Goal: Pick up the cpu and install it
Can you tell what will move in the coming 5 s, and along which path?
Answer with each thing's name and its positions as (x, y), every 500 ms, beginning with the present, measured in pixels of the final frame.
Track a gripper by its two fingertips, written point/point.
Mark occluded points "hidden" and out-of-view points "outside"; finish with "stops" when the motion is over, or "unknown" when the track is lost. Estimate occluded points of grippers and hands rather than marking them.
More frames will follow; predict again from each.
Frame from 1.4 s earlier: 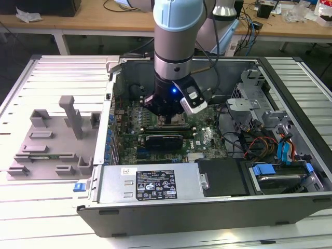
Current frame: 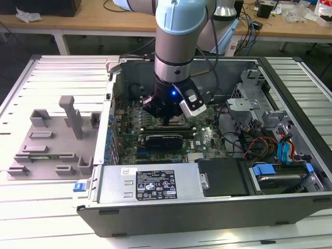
gripper: (166, 124)/(166, 124) (166, 124)/(165, 124) (166, 125)/(165, 125) (166, 126)/(165, 126) (165, 126)/(165, 126) (165, 126)/(165, 126) (165, 126)/(165, 126) (163, 126)/(163, 126) (161, 126)/(161, 126) stops

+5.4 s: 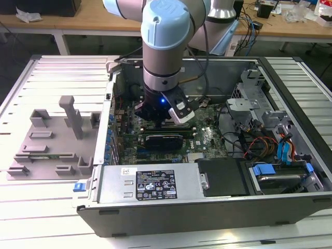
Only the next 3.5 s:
gripper: (158, 126)/(158, 126) (158, 125)/(157, 125) (157, 125)/(157, 125) (157, 116)/(157, 116) (158, 114)/(157, 114) (160, 114)/(160, 114) (171, 115)/(170, 115) (173, 112)/(173, 112)

